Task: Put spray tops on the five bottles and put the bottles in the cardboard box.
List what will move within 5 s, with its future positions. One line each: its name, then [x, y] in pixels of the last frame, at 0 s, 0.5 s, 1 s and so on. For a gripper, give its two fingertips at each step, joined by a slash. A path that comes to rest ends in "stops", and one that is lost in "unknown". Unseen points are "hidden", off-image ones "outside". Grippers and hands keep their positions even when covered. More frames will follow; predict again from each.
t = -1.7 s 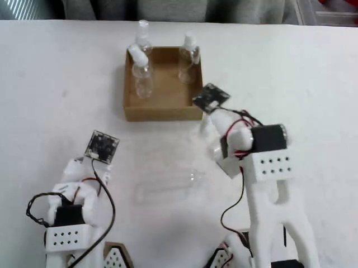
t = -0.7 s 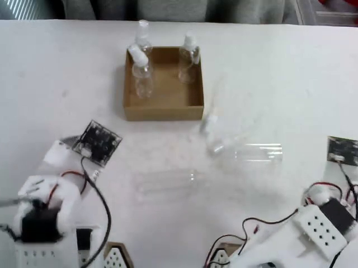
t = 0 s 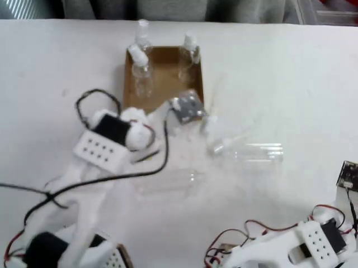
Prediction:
clear plastic bottle: [169, 184] [169, 184] [169, 184] [169, 184] [169, 184] [169, 184] [168, 181] [151, 166] [134, 151] [124, 156] [113, 161]
left gripper: [150, 141]/[154, 156] [171, 154]/[172, 180] [183, 161]/[183, 196] [185, 164]/[185, 197] [185, 166]/[184, 193] [184, 167]/[185, 187] [180, 168]/[185, 187] [159, 155]/[171, 171] [137, 142]/[156, 155] [125, 147]/[145, 158] [112, 152]/[134, 162]
right gripper: [324, 224]/[335, 225] [323, 224]/[333, 225] [321, 225]/[331, 225] [320, 225]/[330, 226] [319, 225]/[329, 226] [318, 225]/[328, 226] [318, 225]/[328, 226] [311, 214]/[322, 213] [305, 202]/[316, 200] [277, 173]/[284, 166] [248, 144]/[251, 131]

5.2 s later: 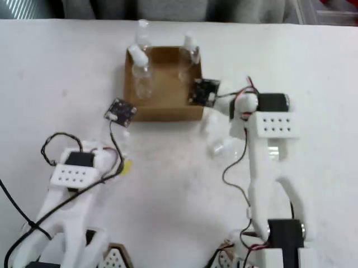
white spray top with tube: [211, 116] hidden hidden hidden hidden hidden hidden hidden [199, 200] stops
right gripper: [237, 133]/[238, 117] [220, 128]/[232, 117] [211, 126]/[225, 119] [201, 125]/[219, 122] [207, 124]/[220, 122] [225, 121]/[237, 123] [222, 135]/[235, 136] [205, 196]/[215, 185] [214, 210]/[210, 191] [212, 199]/[210, 186] [213, 192]/[221, 183]

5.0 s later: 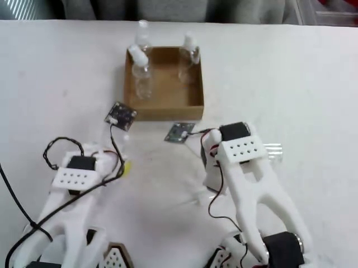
white spray top with tube: [201, 198] [202, 196] [202, 193] [194, 192] [188, 196] [187, 199] [186, 201] [186, 201] [186, 201] [189, 200] [200, 195]
right gripper: [213, 192]/[221, 183] [214, 206]/[223, 194] [209, 199]/[219, 188] [197, 193]/[210, 184] [189, 187]/[204, 180] [186, 189]/[202, 183] [181, 189]/[197, 184] [178, 189]/[195, 184] [178, 195]/[194, 189] [181, 193]/[196, 187] [193, 187]/[206, 180]

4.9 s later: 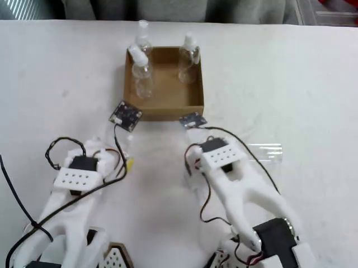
clear plastic bottle: [112, 164] [112, 164] [112, 164] [112, 164] [112, 164] [112, 163] [111, 162] [107, 159] [105, 154] [104, 150] [104, 146]
white spray top with tube: [199, 197] [205, 190] [206, 189] [206, 189] [205, 187] [204, 178] [194, 146] [186, 113] [180, 67] [170, 50] [157, 52]
left gripper: [109, 149]/[132, 160] [109, 149]/[132, 160] [109, 149]/[132, 160] [109, 149]/[132, 160] [109, 149]/[132, 160] [109, 149]/[132, 159] [107, 147]/[131, 158] [102, 143]/[128, 152] [100, 138]/[126, 145] [98, 133]/[125, 139] [97, 128]/[124, 134]
right gripper: [192, 188]/[206, 181] [196, 183]/[209, 174] [197, 183]/[210, 174] [197, 183]/[210, 174] [197, 184]/[208, 177] [196, 175]/[207, 169] [186, 142]/[198, 137] [178, 106]/[192, 105] [172, 54]/[190, 57] [162, 34]/[182, 38] [150, 36]/[169, 40]

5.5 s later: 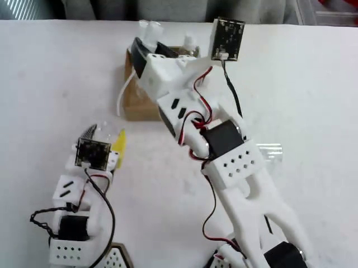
white spray top with tube: [143, 54] [143, 55] [143, 60] [144, 68] [142, 76] [140, 83] [138, 90] [135, 95] [131, 100] [123, 110] [115, 124]
right gripper: [137, 37]/[157, 42] [137, 40]/[157, 45] [138, 45]/[157, 51] [139, 52]/[157, 58] [137, 60]/[155, 65] [135, 68]/[153, 73] [133, 76]/[151, 81] [131, 81]/[148, 85] [127, 86]/[144, 90] [117, 96]/[136, 99] [108, 111]/[128, 112]

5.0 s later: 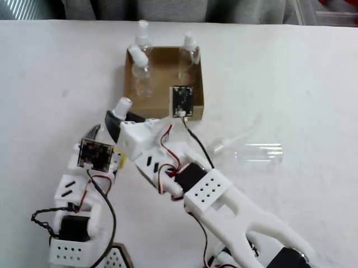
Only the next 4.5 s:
clear plastic bottle: [106, 143] [106, 143] [106, 143] [106, 143] [104, 142] [102, 142] [81, 140] [56, 140] [28, 139] [23, 137]
white spray top with tube: [115, 124] [114, 126] [112, 127] [112, 127] [109, 126] [107, 125] [79, 121] [47, 119] [9, 124] [3, 126]
left gripper: [100, 124]/[127, 131] [100, 124]/[127, 131] [100, 124]/[127, 131] [100, 124]/[127, 131] [97, 124]/[124, 130] [94, 125]/[121, 129] [69, 123]/[97, 121] [38, 125]/[68, 113] [2, 131]/[28, 109] [0, 131]/[20, 107]
right gripper: [108, 111]/[128, 112] [106, 113]/[126, 113] [104, 115]/[124, 112] [103, 121]/[130, 112] [105, 126]/[142, 115] [104, 132]/[147, 120] [120, 119]/[163, 110] [142, 111]/[184, 107] [146, 114]/[186, 110] [155, 111]/[195, 110]

